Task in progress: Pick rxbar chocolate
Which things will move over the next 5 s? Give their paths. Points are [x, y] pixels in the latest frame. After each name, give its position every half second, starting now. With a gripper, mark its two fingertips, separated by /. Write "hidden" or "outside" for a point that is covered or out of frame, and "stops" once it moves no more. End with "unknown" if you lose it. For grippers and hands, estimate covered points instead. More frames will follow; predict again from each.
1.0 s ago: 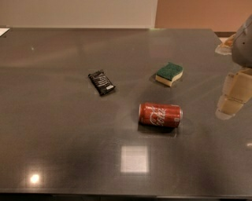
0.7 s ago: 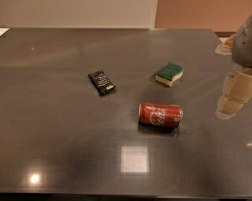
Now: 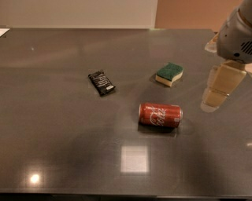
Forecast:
robot gripper: [207, 110]/[207, 48] [179, 101]/[187, 46] [146, 92]/[161, 45] [122, 92]/[145, 50] [106, 96]/[138, 59] [95, 100]/[133, 65] [90, 100]/[129, 67] [85, 101]/[125, 70] [81, 100]/[122, 73] [82, 100]/[118, 76] [87, 98]/[111, 82]

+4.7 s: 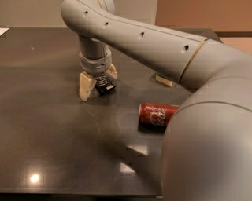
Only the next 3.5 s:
black RXBAR chocolate bar: [102, 82] [97, 85] [98, 84] [100, 81] [101, 77] [100, 69] [95, 60] [92, 53]
robot gripper: [84, 100]/[116, 78] [89, 97]/[108, 84] [95, 94]/[108, 84] [100, 90]/[111, 81] [102, 87]/[112, 78] [104, 81]/[113, 71] [101, 72]/[110, 63] [99, 66]/[108, 57]

